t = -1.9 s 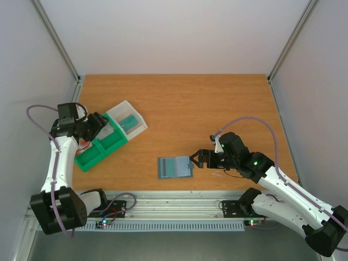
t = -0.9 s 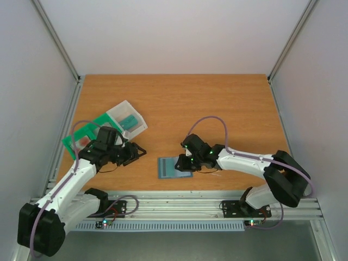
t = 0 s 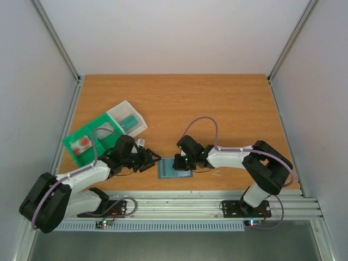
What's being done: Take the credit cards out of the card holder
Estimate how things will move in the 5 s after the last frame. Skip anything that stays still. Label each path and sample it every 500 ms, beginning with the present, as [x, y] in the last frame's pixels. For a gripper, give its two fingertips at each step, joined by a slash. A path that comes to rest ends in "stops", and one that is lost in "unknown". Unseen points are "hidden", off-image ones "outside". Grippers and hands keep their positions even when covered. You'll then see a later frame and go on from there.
robot's left gripper: [155, 163]/[161, 159] [159, 163]/[165, 158] [160, 162]/[165, 158] [161, 162]/[166, 158] [161, 162]/[166, 157] [160, 162]/[166, 157] [160, 162]/[166, 157] [161, 163]/[167, 158] [165, 165]/[170, 161] [167, 163]/[170, 161] [173, 162]/[176, 160]
robot's right gripper: [173, 165]/[173, 165] [172, 165]/[173, 165] [172, 165]/[173, 165] [173, 165]/[173, 165] [173, 166]/[174, 165] [172, 165]/[173, 165] [173, 165]/[173, 165] [173, 165]/[173, 165] [173, 165]/[173, 165] [174, 166]/[175, 166] [178, 164]/[180, 163]

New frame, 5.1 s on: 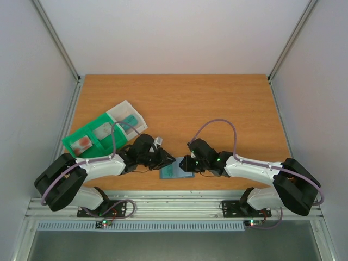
teal credit card: [175, 166] [173, 166] [173, 167] [179, 165] [181, 166] [180, 167] [181, 167] [181, 166] [176, 166] [170, 164] [171, 155]
robot's left gripper: [173, 162]/[175, 160] [169, 164]/[170, 163] [166, 166]/[169, 165] [182, 162]/[185, 160] [176, 161]/[179, 160] [171, 163]/[175, 162] [173, 164]/[177, 162] [178, 163]/[178, 163] [175, 162]/[175, 162] [167, 159]/[167, 159] [167, 151]/[167, 151]
robot's right gripper: [179, 165]/[181, 164] [180, 166]/[182, 165] [180, 166]/[183, 165] [185, 162]/[188, 161] [185, 164]/[187, 163] [185, 167]/[187, 166] [185, 167]/[187, 166] [185, 167]/[186, 166] [184, 167]/[186, 166] [182, 165]/[186, 164] [173, 162]/[181, 158]

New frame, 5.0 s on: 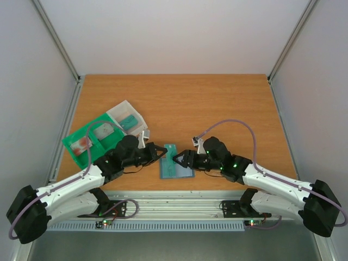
teal credit card: [171, 154] [174, 151] [177, 161] [178, 174] [179, 177] [178, 176] [177, 166] [171, 152] [154, 137] [131, 120] [125, 117]
robot's left gripper: [167, 150]/[167, 150] [169, 148]/[169, 148] [165, 155]/[169, 153] [165, 166]/[168, 168] [167, 174]/[168, 175] [168, 174]/[168, 174] [167, 166]/[167, 166] [161, 154]/[161, 154] [148, 140]/[148, 140] [129, 121]/[129, 121] [123, 117]/[123, 117]
robot's right gripper: [173, 161]/[181, 158] [176, 157]/[177, 157] [182, 168]/[182, 168] [185, 180]/[185, 180] [185, 181]/[185, 181] [183, 183]/[183, 179] [182, 176]/[192, 164] [188, 164]/[201, 154] [194, 165]/[207, 154] [196, 167]/[209, 155] [191, 167]/[205, 157]

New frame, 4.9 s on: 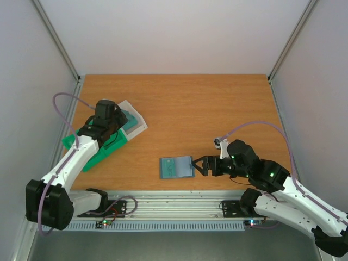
teal credit card: [125, 116] [126, 119] [128, 121] stops
robot's left gripper: [123, 117]/[123, 117] [125, 119]/[125, 119] [126, 121]/[126, 121] [127, 122]/[128, 122] [126, 122]/[129, 119] [123, 120]/[133, 113] [131, 127]/[143, 121] [146, 156]/[153, 154] [156, 160]/[160, 158] [162, 160]/[162, 159] [163, 162]/[163, 162]
robot's right gripper: [192, 168]/[206, 157] [188, 167]/[203, 157] [187, 166]/[202, 156] [186, 166]/[200, 156] [185, 167]/[198, 156] [187, 167]/[201, 156] [182, 165]/[192, 159] [176, 165]/[180, 163] [174, 165]/[177, 164] [173, 164]/[176, 163] [172, 164]/[174, 163]

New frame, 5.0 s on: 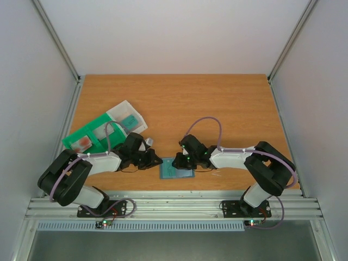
teal credit card: [169, 168] [169, 168] [169, 168] [169, 168] [170, 167] [172, 167] [174, 167] [175, 169] [175, 172] stops
robot's left gripper: [163, 162]/[163, 162] [163, 163]/[163, 163] [162, 164]/[162, 164] [162, 164]/[162, 164] [163, 163]/[163, 163] [163, 163]/[163, 163] [162, 163]/[162, 163] [157, 165]/[159, 164] [156, 154]/[164, 153] [161, 163]/[166, 162] [164, 165]/[167, 165]
robot's right gripper: [172, 164]/[174, 163] [172, 164]/[174, 163] [172, 163]/[174, 163] [173, 162]/[173, 162] [175, 162]/[175, 162] [178, 162]/[178, 162] [179, 163]/[179, 163] [182, 162]/[182, 162] [181, 160]/[181, 160] [180, 166]/[180, 166] [178, 166]/[178, 166]

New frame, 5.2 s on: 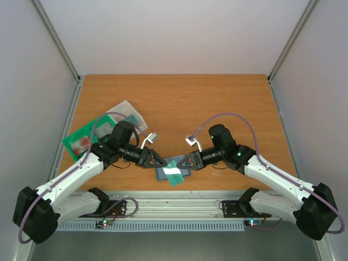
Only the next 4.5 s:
teal credit card: [173, 173] [173, 172] [170, 165] [156, 145] [131, 125] stops
robot's left gripper: [165, 165]/[167, 165] [166, 166]/[166, 166] [164, 165]/[164, 165] [152, 139]/[152, 139] [127, 126]/[127, 126] [124, 118]/[124, 118] [126, 116]/[126, 116] [128, 117]/[128, 117] [126, 119]/[129, 118] [120, 117]/[128, 112]
robot's right gripper: [178, 166]/[178, 166] [177, 165]/[177, 165] [179, 165]/[182, 158] [184, 164]/[191, 152] [187, 166]/[194, 152] [189, 167]/[197, 154] [193, 168]/[201, 154] stops

